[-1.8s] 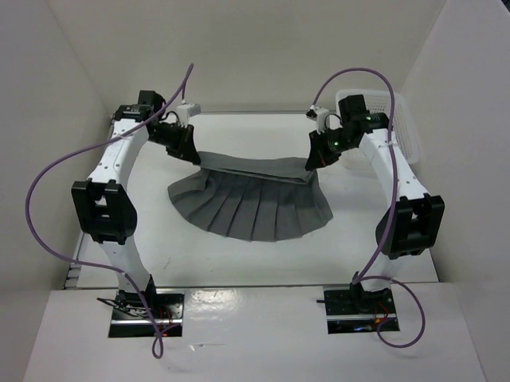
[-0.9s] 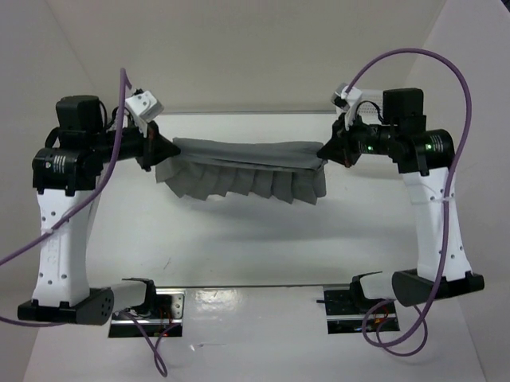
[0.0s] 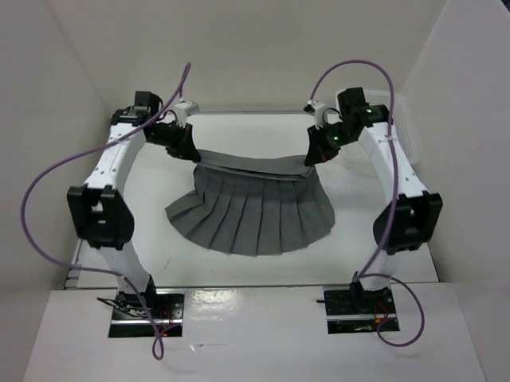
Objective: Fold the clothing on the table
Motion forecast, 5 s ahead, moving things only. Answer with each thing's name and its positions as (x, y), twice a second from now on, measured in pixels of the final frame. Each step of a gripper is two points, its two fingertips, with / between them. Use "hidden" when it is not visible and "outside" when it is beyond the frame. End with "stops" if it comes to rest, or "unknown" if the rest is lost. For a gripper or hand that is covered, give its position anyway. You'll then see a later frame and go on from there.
grey pleated skirt: (253, 203) (250, 155) (257, 159) (256, 167) (245, 194) (233, 215) (224, 220) (236, 196) (238, 193) (241, 204) (238, 207)
robot's left gripper: (200, 158)/(200, 158) (203, 109)/(203, 109) (202, 146)/(202, 146) (200, 163)/(200, 163) (201, 187)/(201, 187) (186, 200)/(186, 200) (186, 191)/(186, 191) (186, 149)/(186, 149) (190, 148)/(190, 148) (189, 173)/(189, 173) (186, 182)/(186, 182)
robot's right gripper: (307, 163)/(307, 163) (304, 124)/(304, 124) (300, 149)/(300, 149) (293, 175)/(293, 175) (283, 207)/(283, 207) (280, 221)/(280, 221) (283, 209)/(283, 209) (292, 166)/(292, 166) (289, 170)/(289, 170) (286, 191)/(286, 191) (274, 215)/(274, 215)

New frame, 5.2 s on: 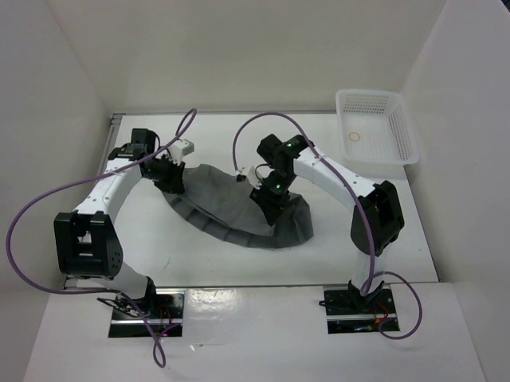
grey pleated skirt: (237, 208) (239, 210) (238, 210) (238, 207) (240, 198) (248, 194) (248, 194) (248, 193) stops
robot's left gripper: (182, 190)/(183, 191) (165, 187)/(176, 194) (188, 176)/(198, 181) (191, 176)/(204, 183) (188, 173)/(203, 179) (186, 193)/(200, 200) (192, 186)/(206, 196) (187, 182)/(202, 190) (183, 170)/(199, 182) (191, 176)/(203, 189) (207, 187)/(207, 187)
robot's right gripper: (269, 224)/(271, 219) (269, 232)/(274, 220) (268, 227)/(280, 212) (264, 230)/(278, 217) (274, 208)/(291, 198) (291, 179)/(309, 170) (283, 172)/(301, 161) (300, 171)/(321, 160) (306, 182)/(326, 171) (309, 181)/(330, 170) (309, 182)/(330, 171)

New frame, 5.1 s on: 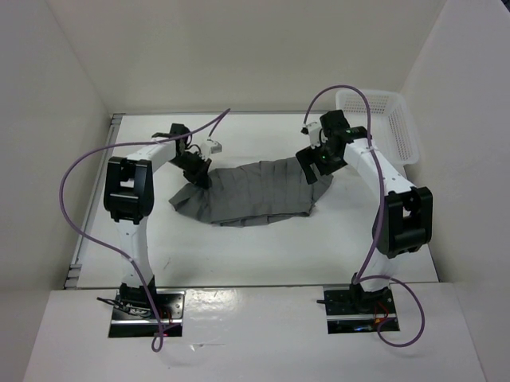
grey pleated skirt: (253, 192) (246, 194) (236, 194) (234, 194) (233, 194) (233, 194) (233, 194) (236, 188) (229, 194) (220, 198) (218, 202)
robot's left gripper: (208, 188)/(208, 188) (198, 195)/(198, 195) (190, 200)/(190, 200) (188, 202)/(188, 202) (188, 202)/(188, 202) (188, 202)/(188, 202) (189, 202)/(189, 202) (199, 196)/(199, 196) (203, 195)/(203, 195) stops
robot's right gripper: (309, 182)/(330, 171) (301, 194)/(321, 186) (288, 196)/(305, 191) (299, 184)/(316, 182) (292, 180)/(307, 178) (284, 185)/(292, 184) (291, 186)/(291, 186) (278, 162)/(278, 162) (242, 172)/(242, 172) (203, 192)/(203, 192) (182, 209)/(189, 193)

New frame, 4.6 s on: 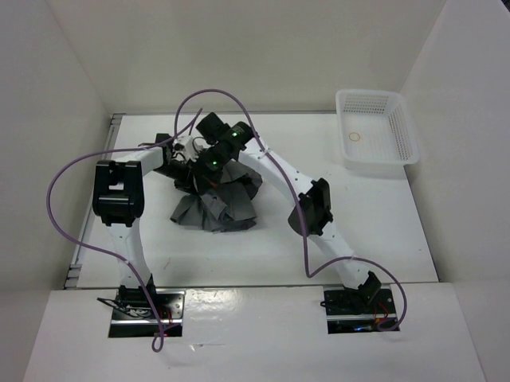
grey pleated skirt: (219, 199) (218, 202) (216, 205) (215, 208) (214, 209) (213, 210) (211, 214) (210, 219) stops
robot's left gripper: (203, 195)/(203, 195) (204, 196)/(204, 196) (195, 196)/(201, 196) (161, 182)/(179, 182) (123, 183)/(146, 181) (122, 196)/(144, 193) (120, 198)/(143, 194) (119, 198)/(141, 195) (120, 199)/(142, 195) (122, 198)/(143, 195) (114, 191)/(137, 189)
robot's right gripper: (199, 194)/(199, 194) (182, 208)/(189, 192) (204, 209)/(212, 190) (244, 193)/(256, 175) (235, 198)/(246, 182) (225, 196)/(235, 182) (225, 192)/(227, 189) (216, 205)/(216, 205) (208, 233)/(212, 223) (213, 225)/(217, 206) (327, 154)/(352, 145)

